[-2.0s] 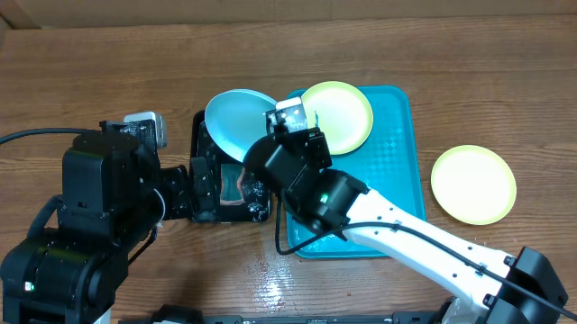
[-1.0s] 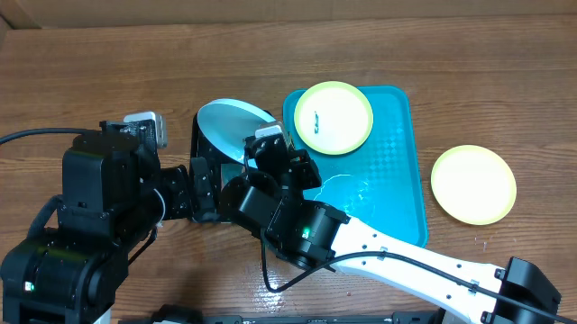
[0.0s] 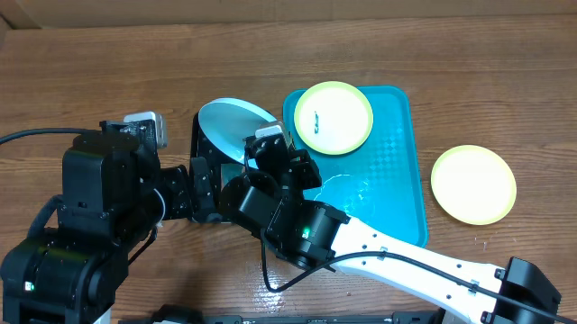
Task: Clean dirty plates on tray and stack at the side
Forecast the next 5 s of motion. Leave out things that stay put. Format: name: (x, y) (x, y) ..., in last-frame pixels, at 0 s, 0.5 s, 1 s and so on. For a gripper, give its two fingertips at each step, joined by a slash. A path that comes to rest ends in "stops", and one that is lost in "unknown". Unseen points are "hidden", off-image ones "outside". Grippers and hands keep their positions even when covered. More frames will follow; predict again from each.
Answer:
light blue plate: (239, 133) (240, 134) (242, 135) (248, 138) (346, 114) (449, 148) (478, 180) (474, 184) stops
robot's left gripper: (157, 174)/(214, 165) (160, 172)/(216, 163) (165, 167)/(221, 157) (174, 174)/(227, 163) (122, 211)/(185, 201) stops
robot's right gripper: (294, 138)/(294, 138) (295, 138)/(295, 138) (296, 139)/(296, 139) (305, 143)/(305, 143) (385, 133)/(385, 133) (509, 176)/(509, 176) (501, 203)/(510, 217) (442, 147)/(456, 156) (369, 121)/(389, 121) (363, 120)/(379, 121) (377, 128)/(377, 128)

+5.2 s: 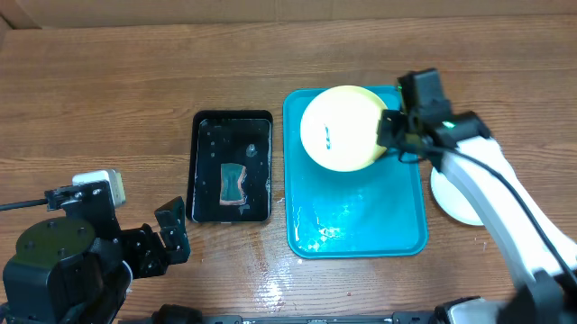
yellow plate: (345, 128) (342, 182) (339, 184) (337, 185) stops
green and pink sponge: (233, 184) (233, 184) (233, 184) (233, 184) (233, 185) (232, 189) (235, 182) (253, 168) (299, 164) (305, 171) (310, 179)
robot's left gripper: (118, 213)/(181, 202) (118, 210)/(181, 199) (148, 196)/(203, 190) (202, 181)/(236, 176) (226, 188)/(239, 186) (233, 190)/(233, 190) (234, 175)/(235, 175) (243, 168)/(243, 168) (317, 157)/(317, 157) (332, 184)/(332, 184) (301, 183)/(301, 183)
robot's right gripper: (393, 133)/(393, 133) (382, 193)/(382, 193) (374, 191)/(387, 196) (380, 197)/(394, 201) (381, 198)/(395, 201) (404, 190)/(422, 198) (385, 186)/(403, 191) (371, 194)/(382, 196) (374, 195)/(374, 195) stops

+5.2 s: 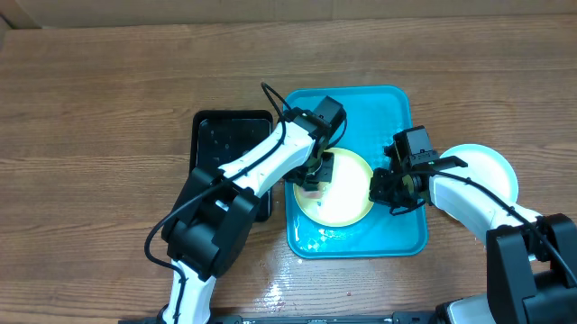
yellow plate: (334, 186) (335, 187) (334, 188) (333, 187) (333, 188) (332, 189) (334, 191) (337, 194) (297, 140) (256, 138) (246, 134)
green and pink sponge: (313, 182) (350, 202) (316, 199) (310, 185) (344, 197) (298, 174) (266, 178) (243, 191) stops
robot's left gripper: (316, 181)/(316, 181) (350, 207)/(350, 207) (311, 204)/(311, 204) (297, 184)/(297, 184) (354, 197)/(355, 197) (300, 170)/(300, 170) (243, 174)/(243, 174) (226, 184)/(252, 182) (182, 161)/(238, 154) (148, 194)/(209, 185) (150, 193)/(211, 184)
robot's right gripper: (373, 196)/(373, 196) (374, 197)/(374, 197) (372, 197)/(372, 197) (371, 198)/(372, 198) (372, 198)/(372, 198) (372, 198)/(372, 198) (372, 198)/(372, 198) (377, 203)/(377, 203) (337, 143)/(337, 143) (295, 136)/(295, 136) (303, 132)/(304, 132)

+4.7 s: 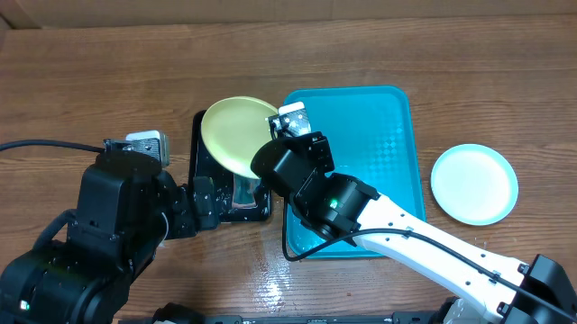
yellow plate: (243, 138) (248, 132) (245, 131) (242, 132) (248, 133) (330, 114) (443, 106) (487, 177) (474, 184) stops
robot's right gripper: (299, 133)/(299, 133) (303, 132)/(303, 132) (298, 131)/(298, 130) (296, 132)/(296, 132) (297, 133)/(298, 133) (336, 125)/(336, 125) (502, 150)/(502, 150) (508, 213)/(508, 213) (494, 192)/(505, 213) (415, 174)/(454, 179) (407, 177)/(446, 179)

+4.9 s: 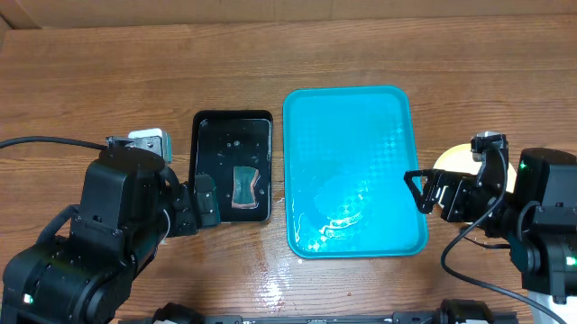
robot's left gripper: (150, 192)/(211, 184) (150, 192)/(211, 184) (150, 193)/(211, 184) (150, 192)/(211, 184) (150, 192)/(211, 184) (150, 192)/(211, 184) (150, 192)/(211, 184) (150, 191)/(211, 182) (148, 133)/(207, 136) (154, 178)/(206, 182) (160, 184)/(207, 185)
robot's right gripper: (407, 177)/(446, 180) (408, 186)/(450, 187) (438, 191)/(490, 187) (424, 196)/(471, 191) (415, 189)/(460, 183) (409, 188)/(453, 179) stops

